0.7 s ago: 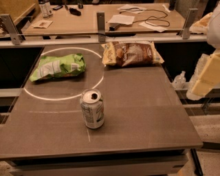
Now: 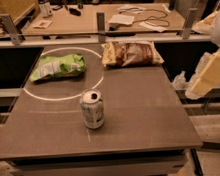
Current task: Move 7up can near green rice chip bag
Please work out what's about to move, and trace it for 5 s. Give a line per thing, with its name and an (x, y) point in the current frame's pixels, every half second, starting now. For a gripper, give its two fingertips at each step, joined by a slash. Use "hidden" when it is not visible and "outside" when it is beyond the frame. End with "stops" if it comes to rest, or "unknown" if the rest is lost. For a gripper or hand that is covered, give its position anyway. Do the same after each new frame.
robot gripper: (194, 28)/(189, 95) (197, 45)/(185, 106) (200, 62)/(181, 116) (182, 66)/(167, 120) (164, 70)/(152, 125) (163, 72)/(151, 126) (159, 77)/(147, 131) (150, 81)/(139, 134) (139, 85)/(129, 139) (131, 89)/(121, 138) (121, 88)/(110, 138)

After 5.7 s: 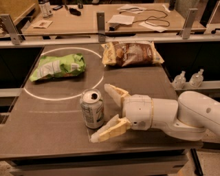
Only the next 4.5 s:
silver 7up can: (92, 109) (91, 109) (87, 113) (88, 103) (86, 90) (80, 85) (74, 82) (76, 79) (79, 77) (80, 76)
robot gripper: (106, 87)/(93, 139) (93, 94)/(82, 139) (85, 102)/(77, 128) (86, 93)/(78, 114) (86, 81)/(76, 99) (80, 76)/(70, 92) (75, 74)/(63, 88) (77, 71)/(66, 84) (79, 69)/(68, 81) (81, 69)/(70, 81)

